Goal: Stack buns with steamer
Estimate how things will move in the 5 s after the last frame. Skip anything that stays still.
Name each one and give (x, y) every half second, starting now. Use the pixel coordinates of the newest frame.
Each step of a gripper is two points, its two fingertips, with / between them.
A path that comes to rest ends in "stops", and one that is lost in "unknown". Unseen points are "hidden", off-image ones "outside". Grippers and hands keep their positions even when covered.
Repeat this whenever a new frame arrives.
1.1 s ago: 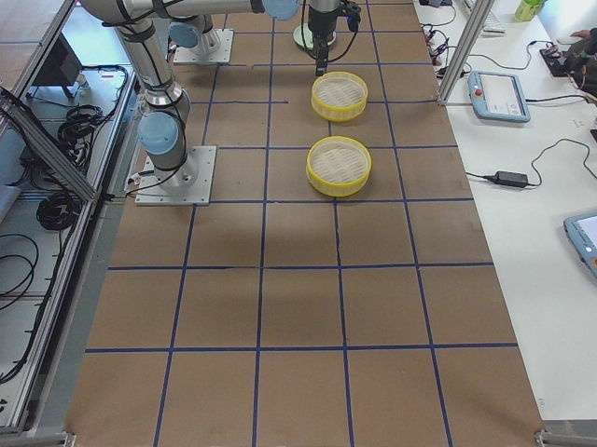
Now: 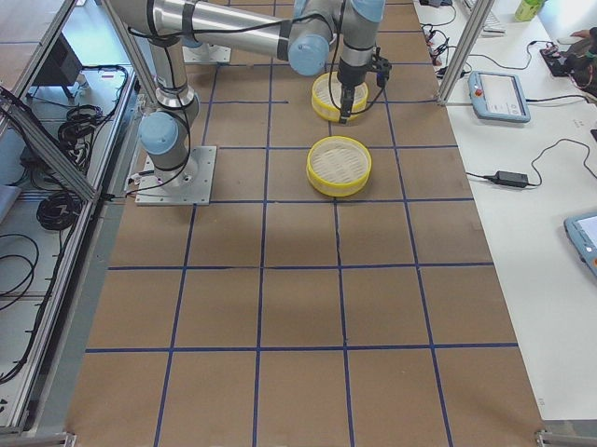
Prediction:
yellow steamer basket: (339, 166) (339, 166) (339, 167) (339, 168) (342, 168) (350, 165) (353, 149) (355, 128) (357, 106) (345, 85) (343, 81)
brown bun: hidden (326, 34) (328, 33) (329, 32) (326, 34) (314, 40) hidden hidden hidden hidden hidden
white bun: hidden (314, 36) (316, 36) (318, 35) (324, 40) (337, 53) hidden hidden hidden hidden hidden
right gripper: (342, 124)/(345, 117) (358, 182)/(362, 175) (354, 192)/(357, 185) (347, 195)/(349, 189) (345, 195)/(347, 191) (352, 193)/(354, 189) (353, 175)/(355, 171) (352, 151)/(354, 148) (352, 128)/(353, 124) (336, 104)/(338, 100) (332, 100)/(334, 96)
left gripper: outside (312, 10)/(313, 6) (314, 19)/(316, 14) (317, 29)/(319, 24) (323, 40)/(325, 35) (335, 54)/(337, 48) (335, 53)/(337, 48) (329, 47)/(331, 42) (324, 41)/(326, 36) (318, 40)/(320, 35) (318, 40)/(320, 35)

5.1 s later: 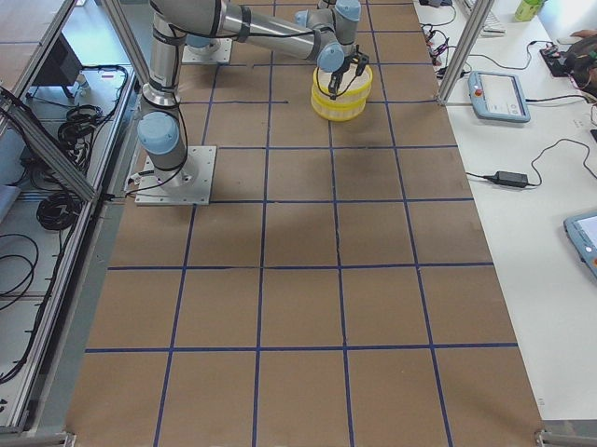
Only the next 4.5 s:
right gripper: (332, 100)/(334, 96) (331, 100)/(333, 96) (330, 100)/(332, 97) (329, 101)/(331, 97) (330, 101)/(332, 96) (330, 101)/(333, 95) (327, 96)/(330, 90) (321, 84)/(323, 78) (315, 72)/(317, 67) (311, 65)/(312, 60)
left gripper: (318, 40)/(320, 35) (328, 46)/(330, 41) (338, 52)/(340, 47) (343, 55)/(345, 50) outside outside outside outside outside outside

